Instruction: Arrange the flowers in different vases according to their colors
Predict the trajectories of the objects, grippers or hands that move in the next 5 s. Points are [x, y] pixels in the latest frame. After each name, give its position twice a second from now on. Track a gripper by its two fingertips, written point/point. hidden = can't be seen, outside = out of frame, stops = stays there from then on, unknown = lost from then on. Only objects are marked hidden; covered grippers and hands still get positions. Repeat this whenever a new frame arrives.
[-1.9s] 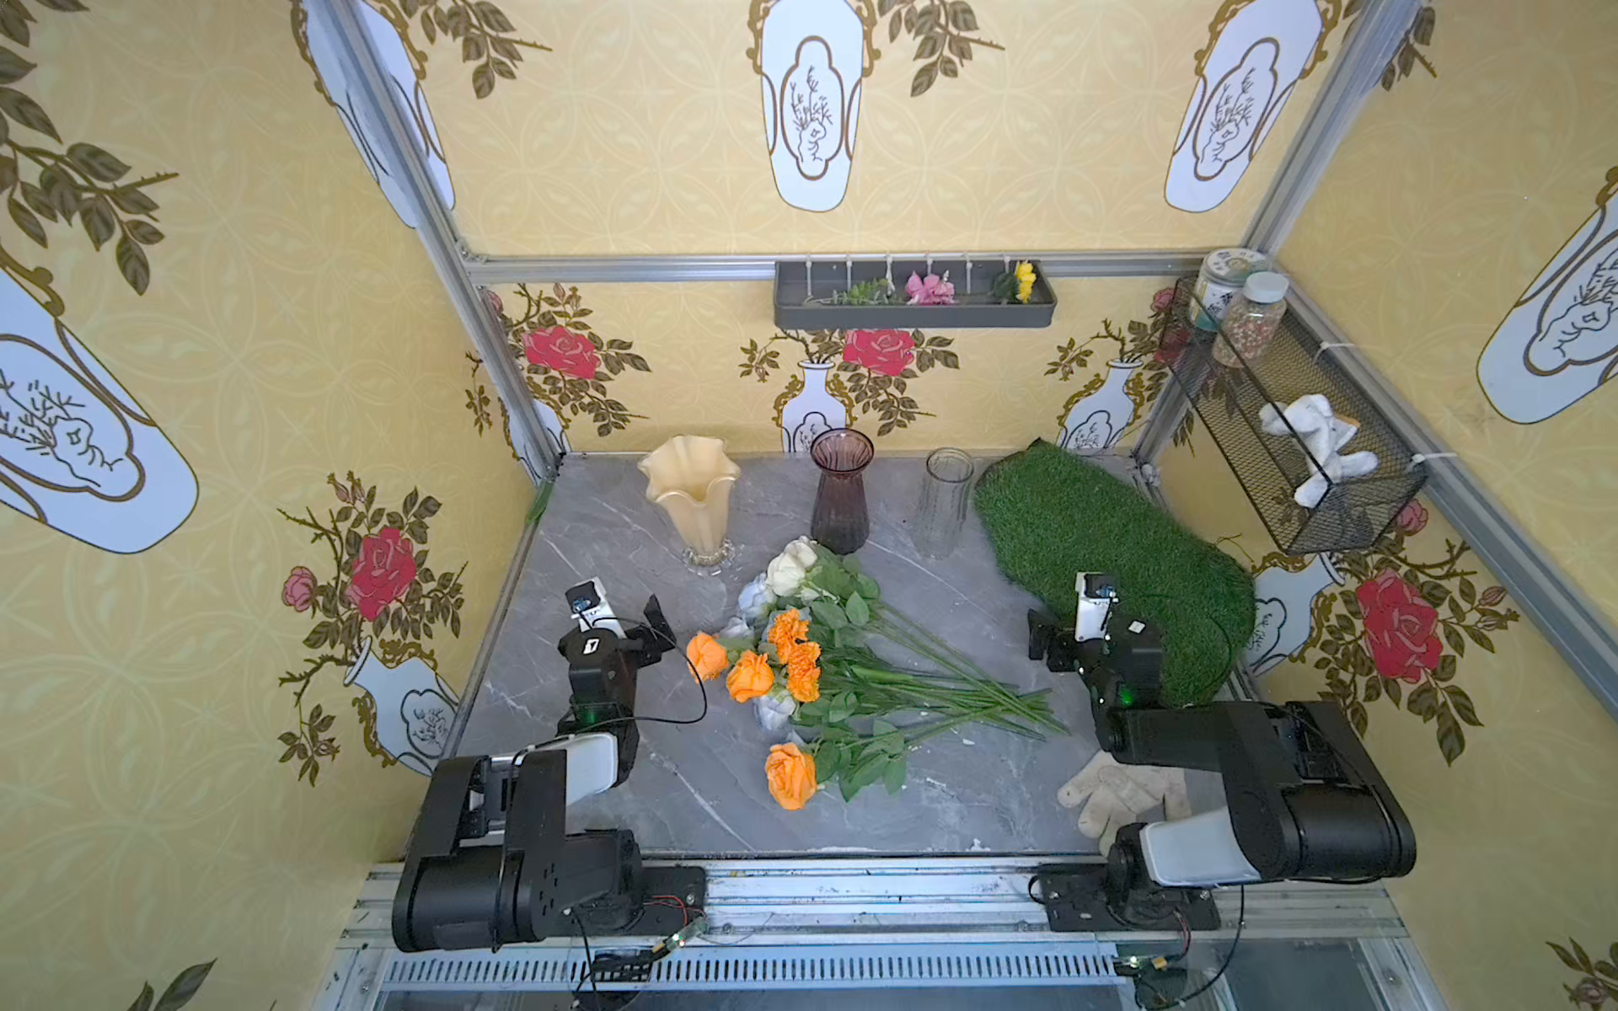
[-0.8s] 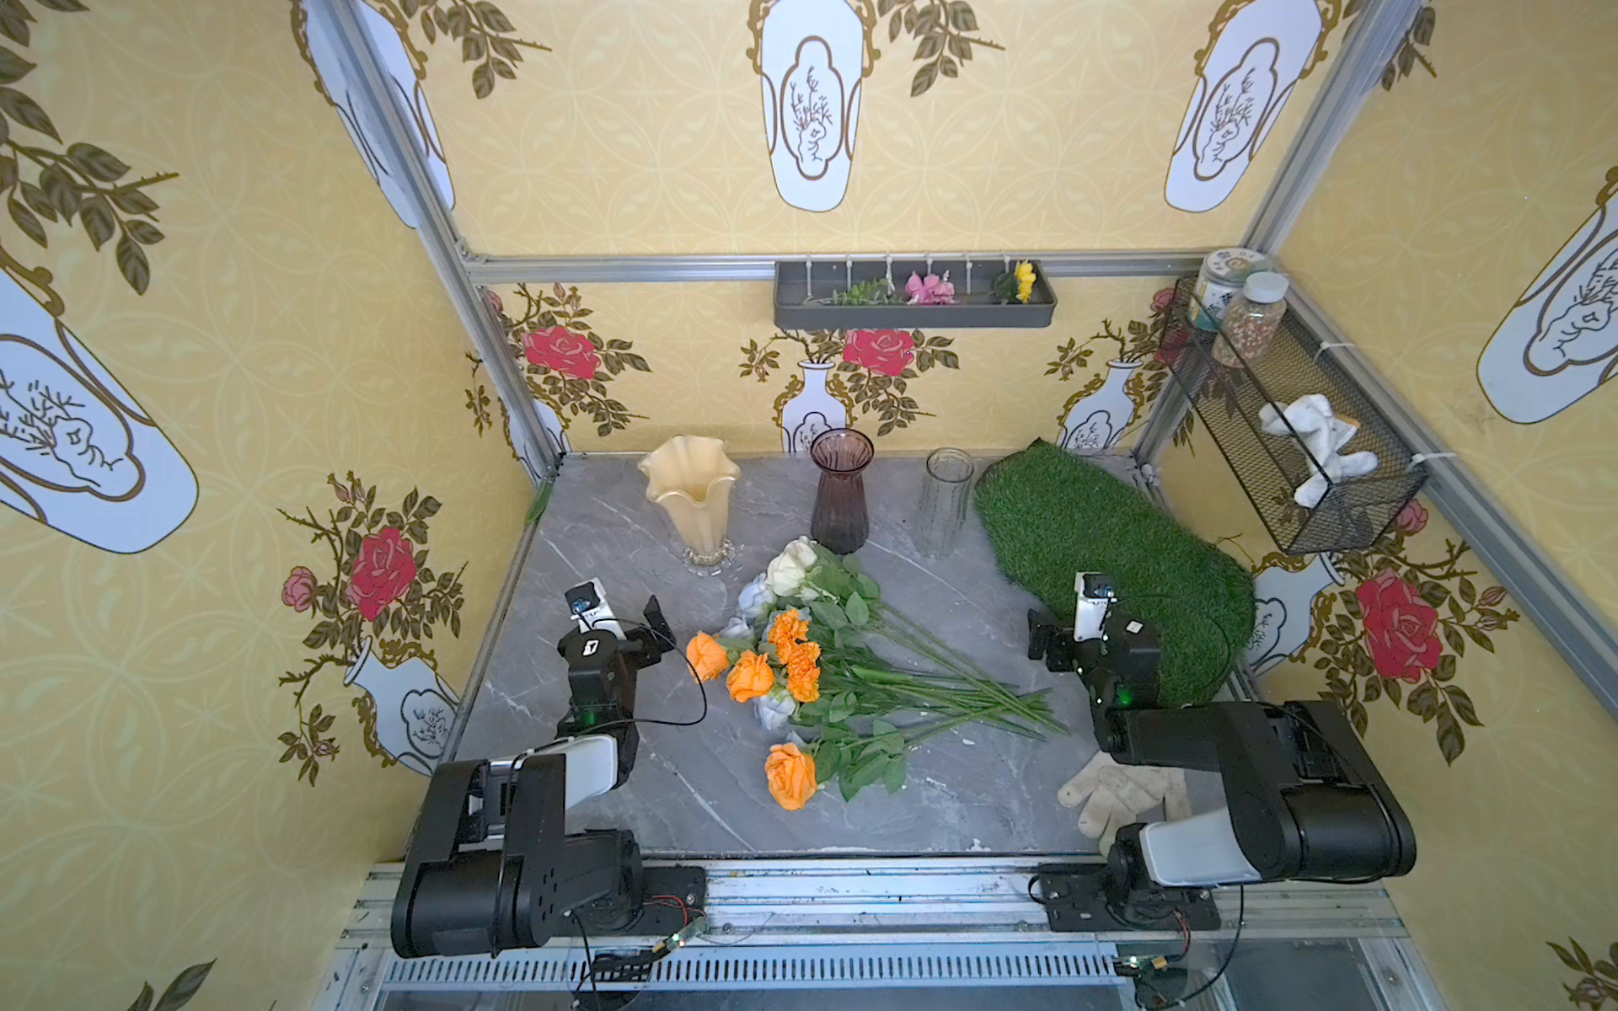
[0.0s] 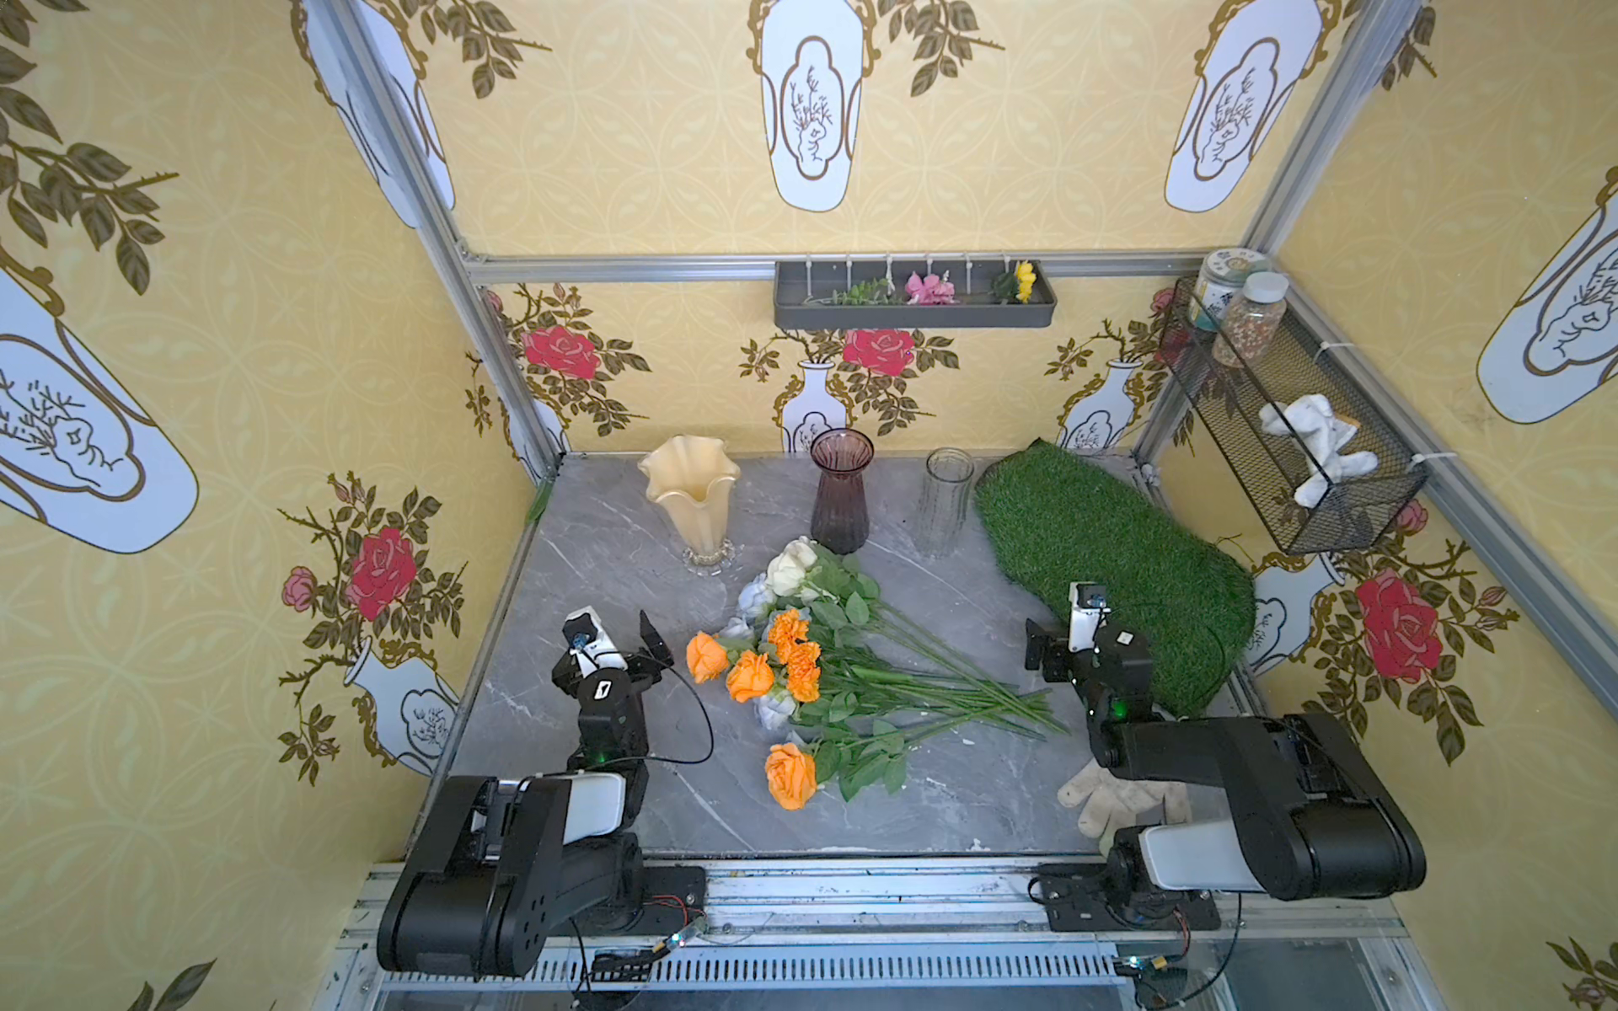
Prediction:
large white rose: [859, 602] [859, 602] [859, 602] [859, 602] [859, 602] [859, 602] [861, 599] [859, 582] [853, 541] [820, 466] [792, 509]
large orange rose: [859, 756] [859, 756] [859, 756] [859, 756] [859, 756] [859, 756] [863, 783] [865, 801] stops
robot's left gripper: [579, 639]/[643, 614] [502, 619]/[562, 563] [522, 668]/[580, 606] [546, 677]/[607, 619] [601, 657]/[661, 612] [604, 656]/[663, 611] [602, 653]/[661, 608] [600, 653]/[659, 609] [600, 653]/[659, 609] [618, 646]/[672, 607] [723, 608]/[755, 587]
robot's right gripper: [1030, 621]/[1091, 621] [1082, 533]/[1148, 550] [1002, 590]/[1056, 608] [941, 643]/[968, 643] [921, 630]/[939, 628] [915, 637]/[934, 632] [916, 639]/[918, 637] [914, 602]/[917, 600] [915, 589]/[917, 587] [863, 516]/[867, 514] [827, 598]/[829, 597]

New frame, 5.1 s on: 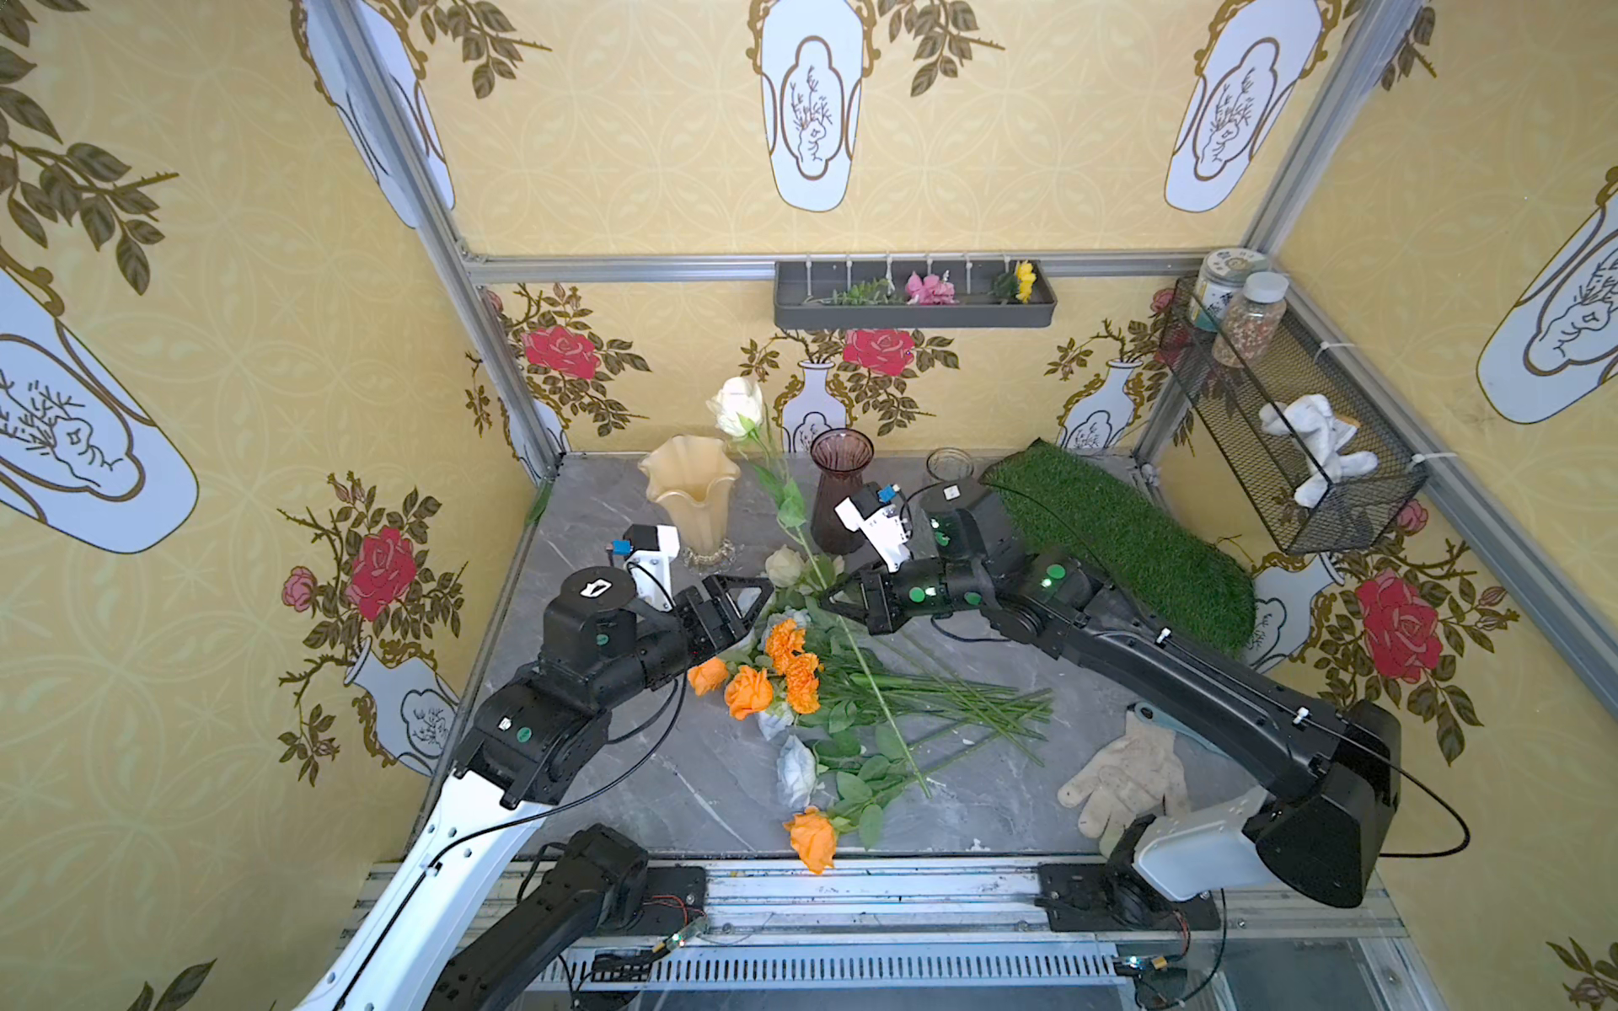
large white rose: [786, 518] [779, 514] [769, 507] [700, 445] [630, 383] [576, 334] [585, 335] [595, 336] [588, 374] [577, 421] [566, 468]
robot's left gripper: [739, 604]/[771, 584] [784, 563]/[800, 551] [812, 568]/[822, 561] [818, 574]/[821, 572] [743, 507]/[747, 506] [614, 383]/[619, 381] [571, 299]/[576, 297] [609, 370]/[613, 368] [610, 421]/[675, 391] [614, 470]/[677, 430] [615, 512]/[672, 464]
robot's right gripper: [818, 602]/[821, 600] [811, 608]/[813, 607] [814, 614]/[816, 612] [817, 614]/[819, 613] [861, 587]/[910, 575] [921, 579]/[964, 577] [919, 580]/[961, 573] [921, 579]/[964, 572] [923, 576]/[966, 572] stops

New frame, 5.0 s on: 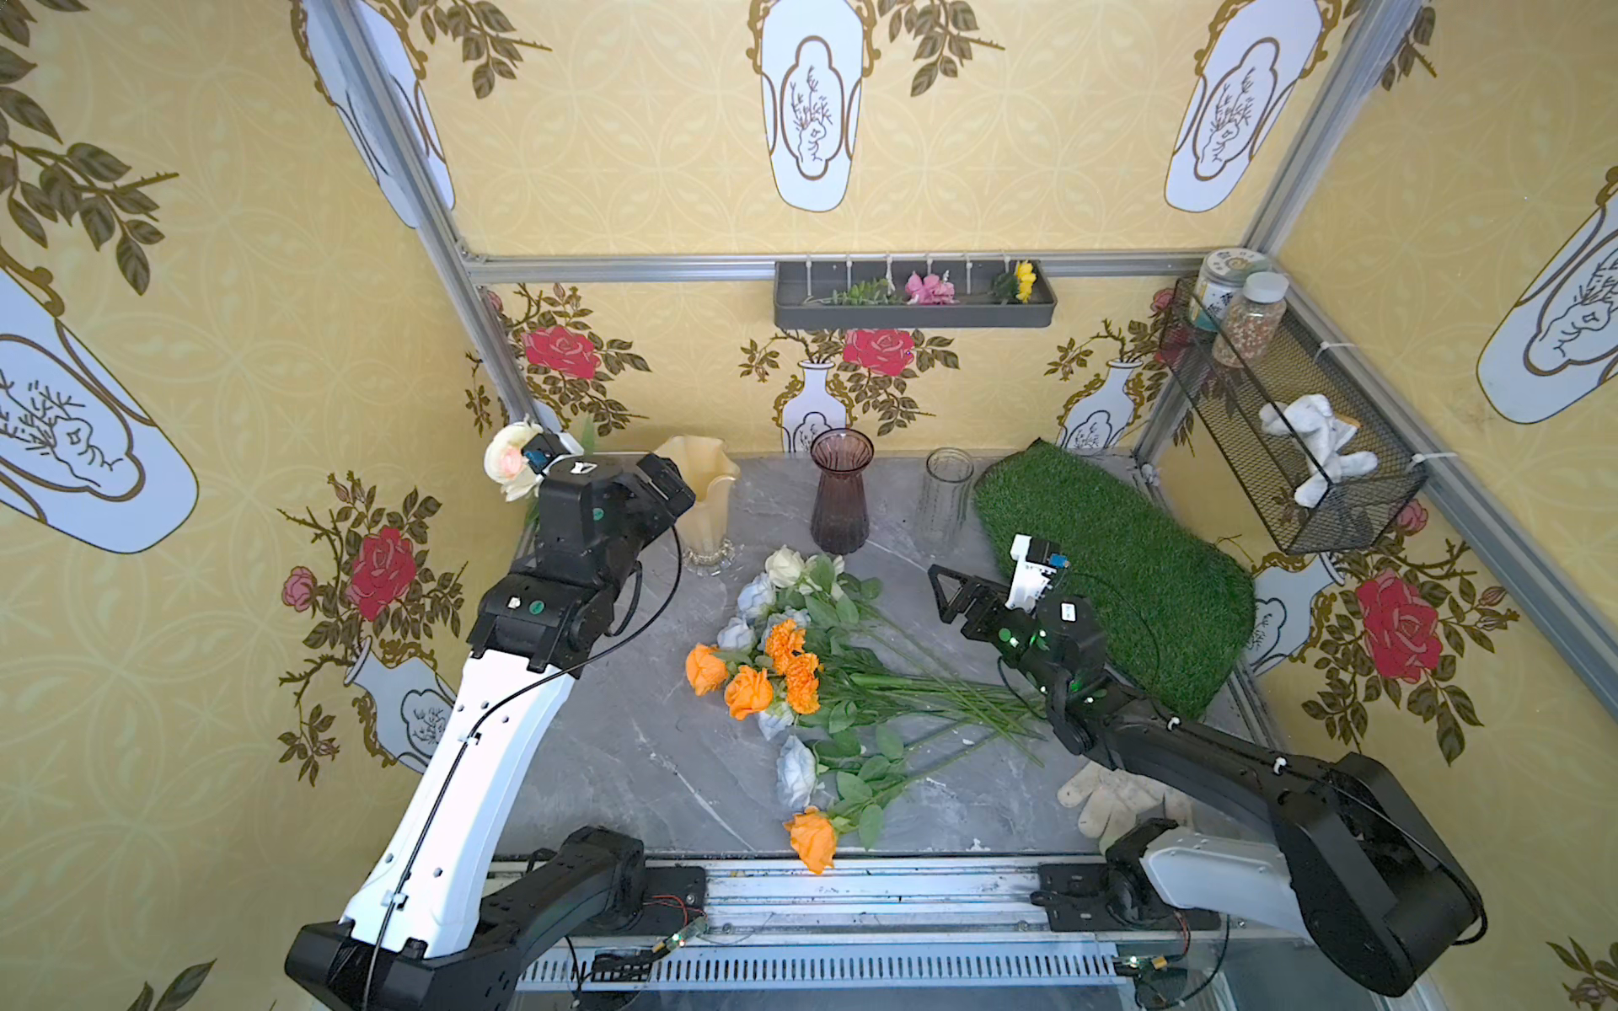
white rose: [842, 609] [842, 609] [842, 609] [842, 608] [845, 596] [841, 552] [810, 427] [748, 258] [687, 227] [660, 326] [705, 366]
small cream rose: [844, 645] [844, 645] [844, 645] [844, 645] [851, 636] [867, 614] [875, 596] stops
robot's left gripper: [615, 512]/[672, 464] [687, 574]/[741, 538] [763, 638]/[821, 619] [767, 633]/[825, 613] [768, 630]/[826, 611] [767, 629]/[824, 610] [745, 639]/[795, 618] [698, 660]/[740, 624] [701, 655]/[743, 619] stops
robot's right gripper: [931, 569]/[970, 579] [898, 561]/[934, 578] [903, 619]/[931, 626] [878, 649]/[903, 648] [882, 637]/[882, 636] [880, 614]/[883, 612] [854, 527]/[857, 525] [733, 365]/[737, 362] [677, 332]/[681, 329] [680, 404]/[683, 402] [658, 461]/[708, 418]

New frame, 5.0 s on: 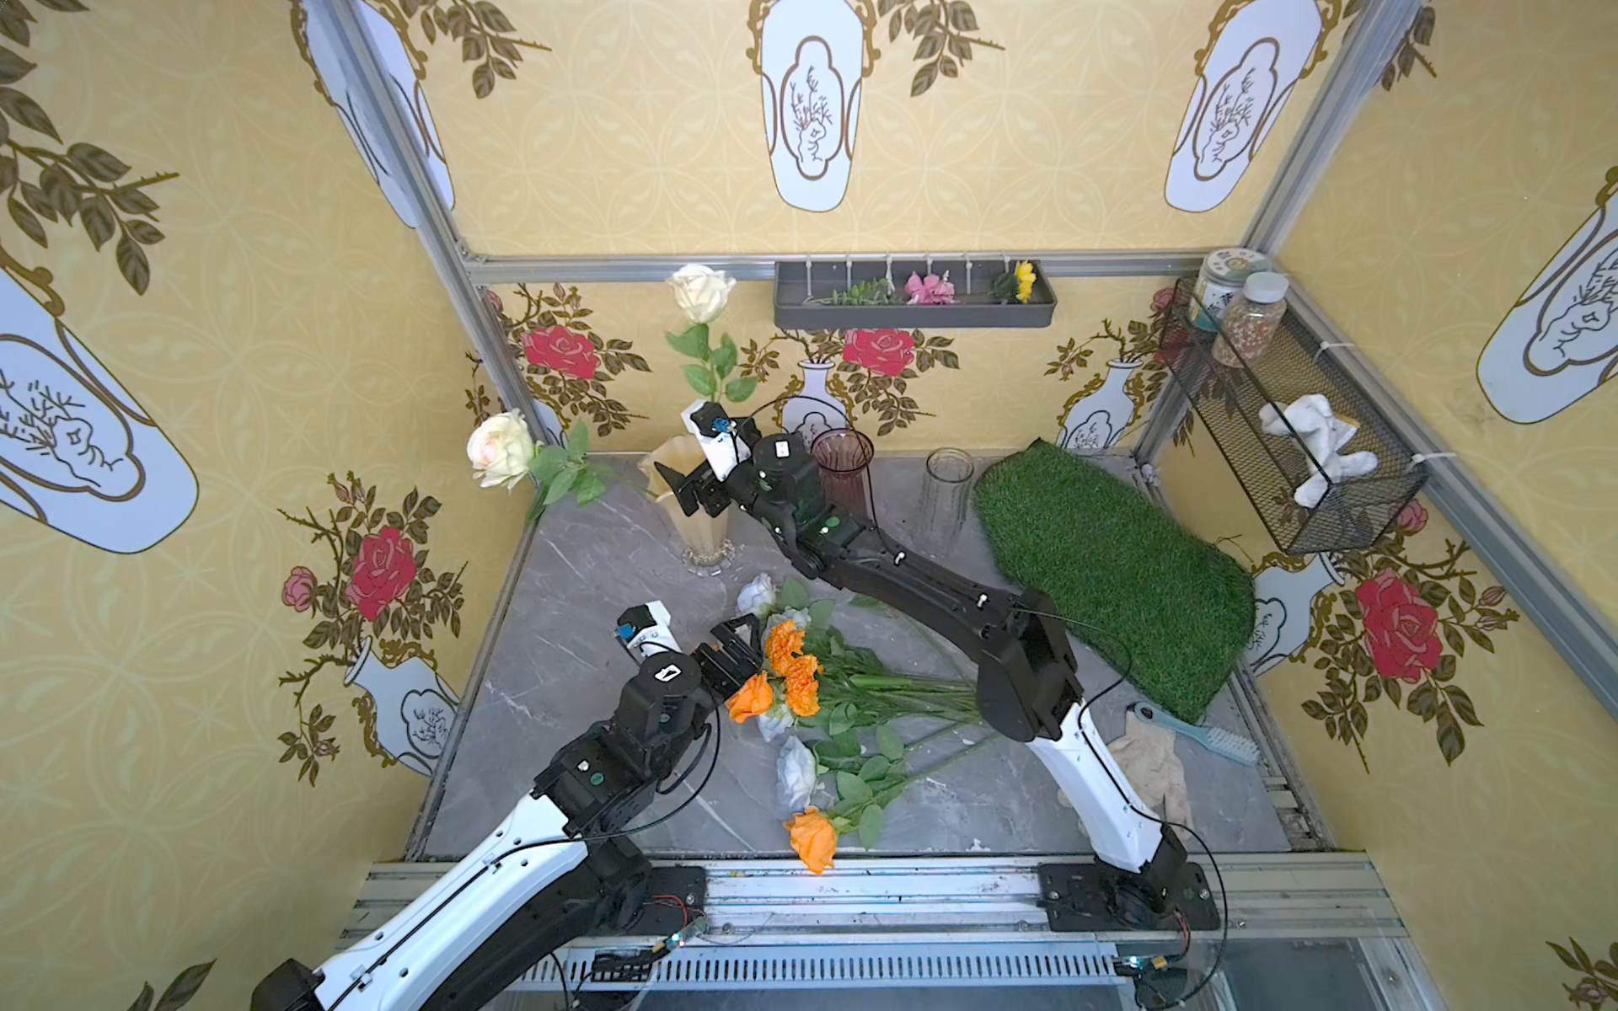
white rose: [705, 366] [786, 402] [794, 387] [797, 389] [789, 385] [731, 343] [745, 342] stops
orange carnation: [854, 685] [854, 685] [854, 685] [854, 685] [854, 685] [854, 685] [854, 685] [854, 685] [854, 685] [853, 686] [849, 653]
robot's left gripper: [713, 654]/[755, 618] [718, 652]/[760, 616] [724, 647]/[767, 613] [740, 533]/[795, 503] [816, 456]/[833, 452] [737, 403]/[753, 396] [691, 401]/[713, 388] [720, 457]/[755, 439] [758, 617]/[798, 604] [717, 668]/[771, 638] [712, 670]/[765, 637]
robot's right gripper: [658, 461]/[708, 418] [712, 456]/[775, 421] [857, 566]/[921, 554] [859, 614]/[914, 608] [862, 592]/[915, 585] [876, 578]/[928, 574] [876, 585]/[928, 580] [890, 591]/[943, 597] [875, 703]/[905, 689] [872, 718]/[891, 699] [866, 671]/[873, 663]

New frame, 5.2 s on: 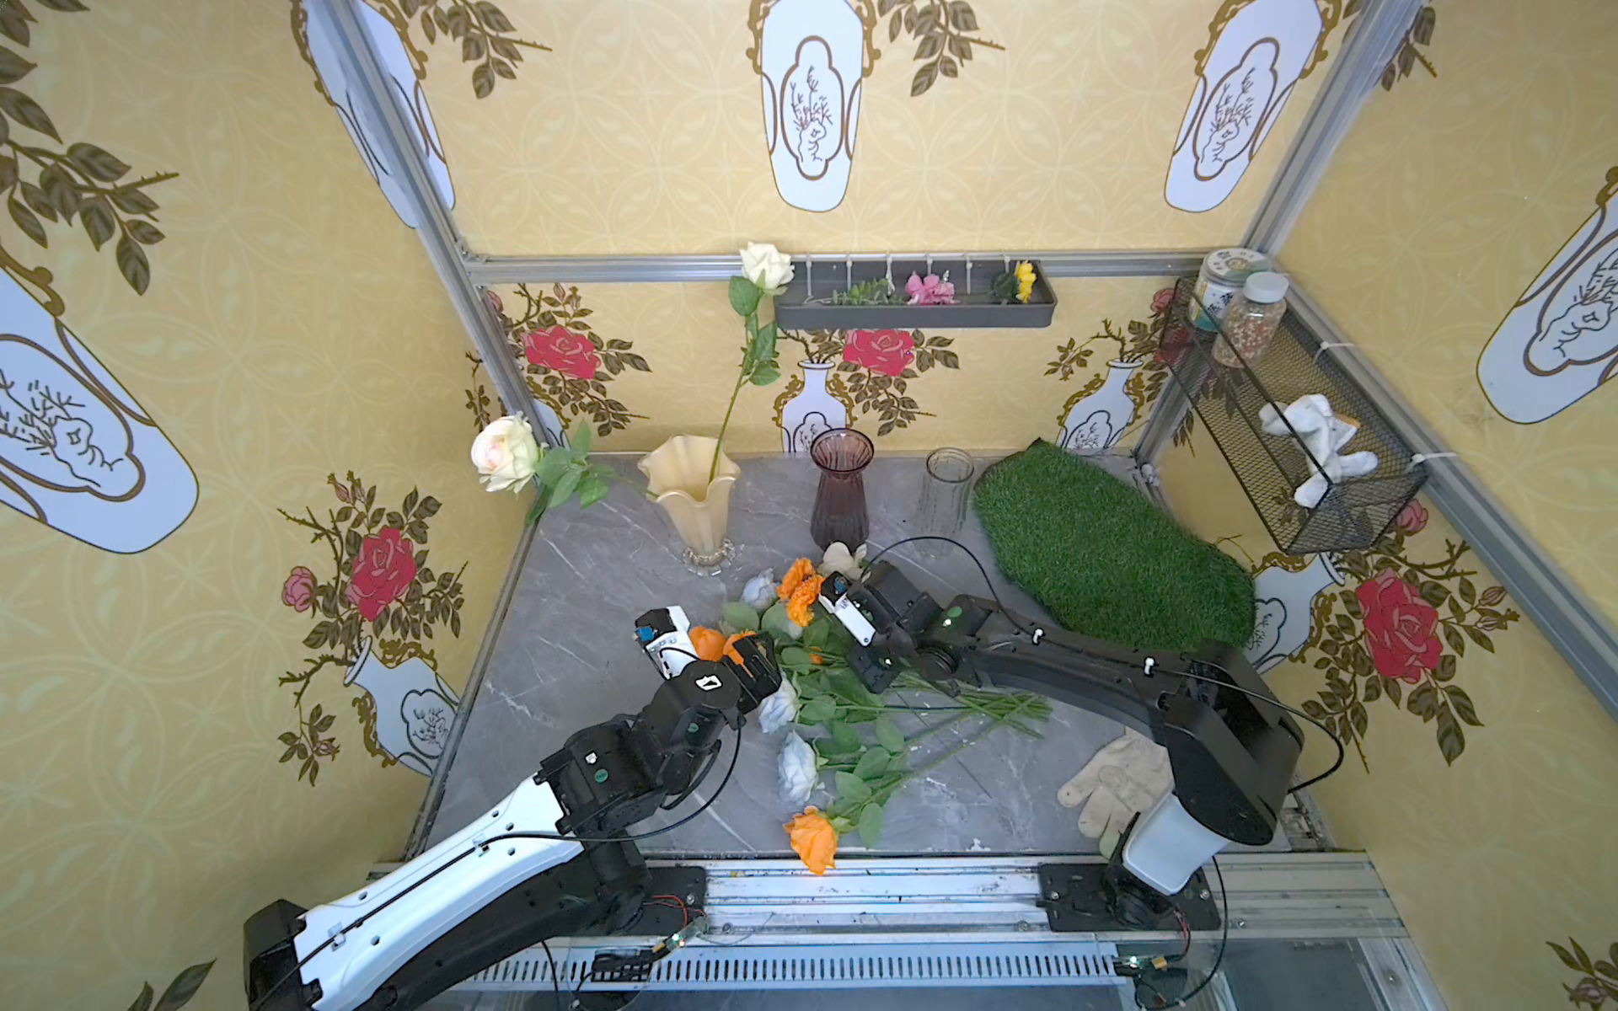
orange carnation: [847, 629] [854, 591] [880, 462] [892, 295] [861, 315] [806, 400] [795, 417] stops
orange rose: [791, 650] [791, 655] [791, 655] [791, 655] [791, 655] [791, 655] [791, 655] [791, 655] [791, 655] [797, 642] [812, 591]
robot's left gripper: [715, 669]/[770, 637] [722, 665]/[779, 635] [731, 661]/[788, 634] [730, 661]/[786, 634] [723, 658]/[779, 629] [722, 657]/[776, 626] [721, 658]/[774, 627] [713, 665]/[762, 631] [692, 679]/[736, 638] stops
robot's right gripper: [857, 652]/[858, 651] [853, 620]/[854, 618] [865, 513]/[867, 512] [868, 312]/[870, 311] [850, 327]/[852, 326] [813, 414]/[837, 402] [852, 406]/[901, 390] [891, 570]/[925, 561] [894, 671]/[909, 659] [885, 684]/[898, 670] [885, 667]/[887, 665]

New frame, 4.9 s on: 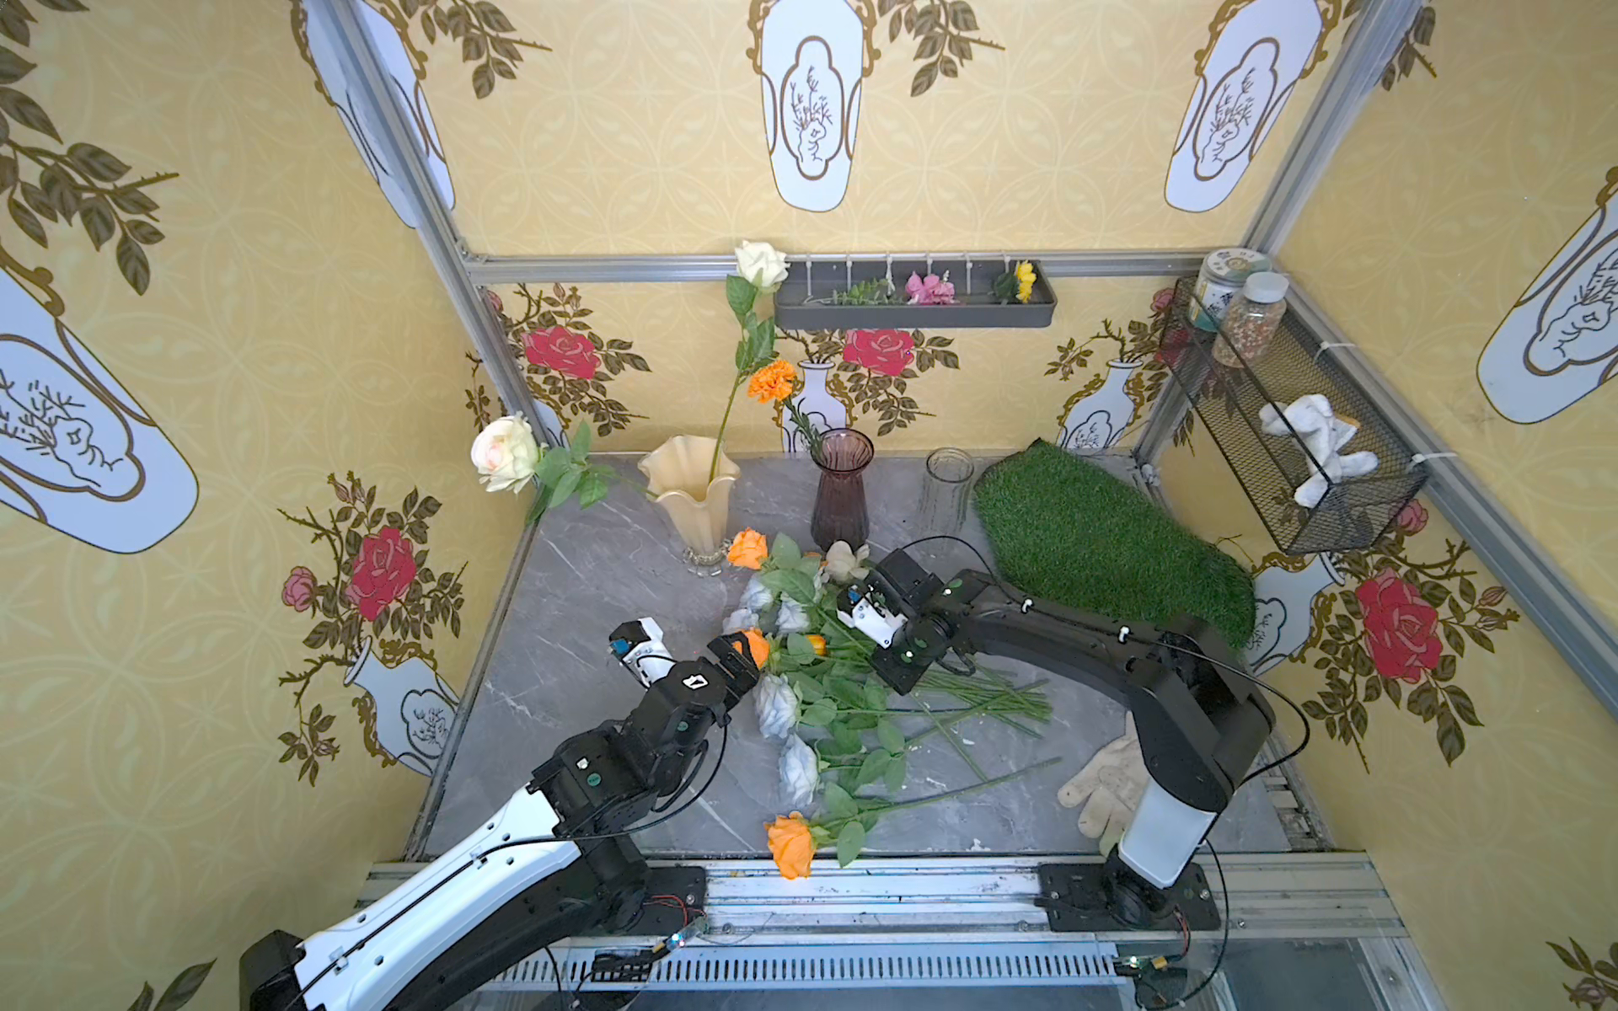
orange rose: [817, 596] [807, 561] [853, 410] [905, 208] [870, 274] [834, 339] [818, 345] [804, 345] [790, 346] stops
robot's right gripper: [884, 671]/[886, 668] [887, 641]/[889, 638] [906, 529]/[909, 527] [885, 348]/[889, 346] [846, 343]/[849, 342] [836, 416]/[857, 407] [851, 416]/[898, 400] [912, 510]/[957, 499] [897, 680]/[929, 660] [889, 810]/[906, 768] [884, 836]/[897, 790]

